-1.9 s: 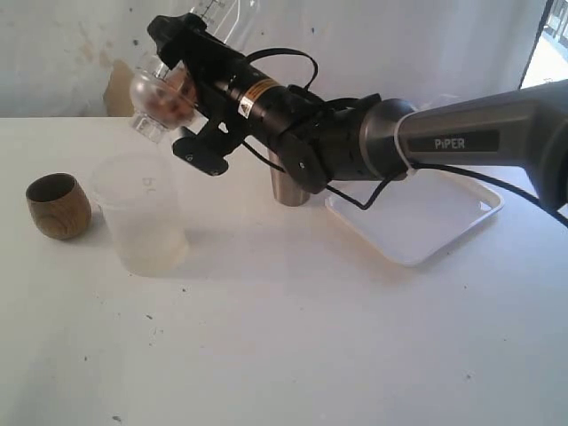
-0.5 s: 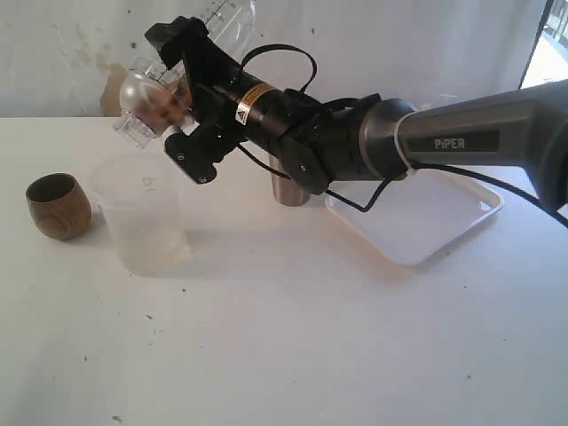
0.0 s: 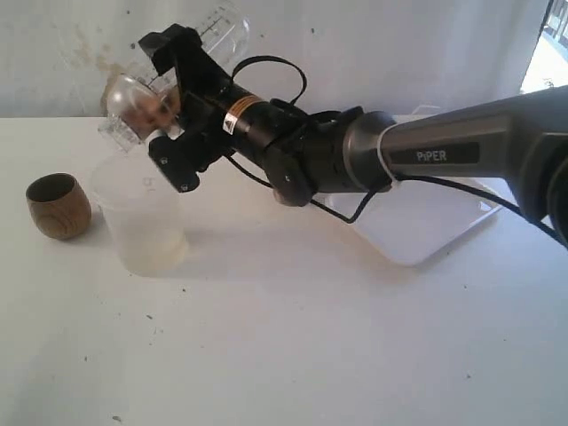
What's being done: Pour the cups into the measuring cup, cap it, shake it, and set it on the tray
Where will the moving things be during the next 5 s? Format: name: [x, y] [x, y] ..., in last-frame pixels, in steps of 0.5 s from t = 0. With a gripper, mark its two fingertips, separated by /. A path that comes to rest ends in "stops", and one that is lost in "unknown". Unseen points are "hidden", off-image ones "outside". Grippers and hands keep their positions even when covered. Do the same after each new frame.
clear plastic shaker cup: [175, 78] [289, 21] [247, 70] [204, 119] [254, 134] [365, 118] [420, 115] [427, 122] [433, 113] [418, 131] [411, 137]
robot's right gripper: [180, 98]/[149, 41] [259, 12]/outside [256, 45]/[332, 35] [144, 129]/[215, 98] [205, 169]/[259, 121] [295, 143]/[351, 101] [390, 120]/[432, 103] [390, 129]/[430, 113] [399, 122]/[440, 103] [384, 141]/[421, 124] [380, 142]/[415, 125]

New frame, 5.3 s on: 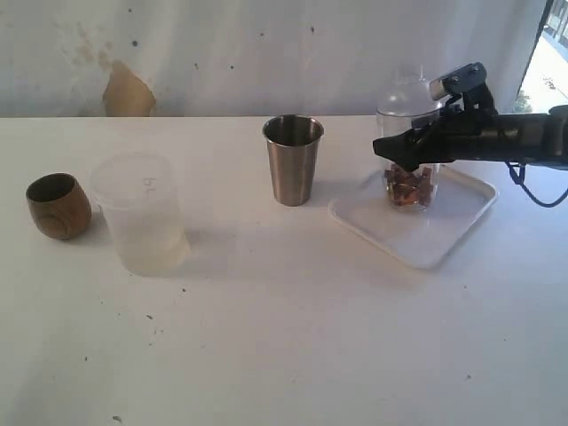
clear plastic shaker cup: [409, 138] [410, 139] [408, 142] [427, 146] [428, 150] stops
robot's right gripper: [376, 145]/[411, 128] [375, 142]/[412, 131] [370, 142]/[410, 126] [398, 144]/[436, 126] [398, 138]/[431, 122] [406, 93]/[444, 74] [421, 24]/[441, 19] [414, 30]/[425, 30] outside outside outside

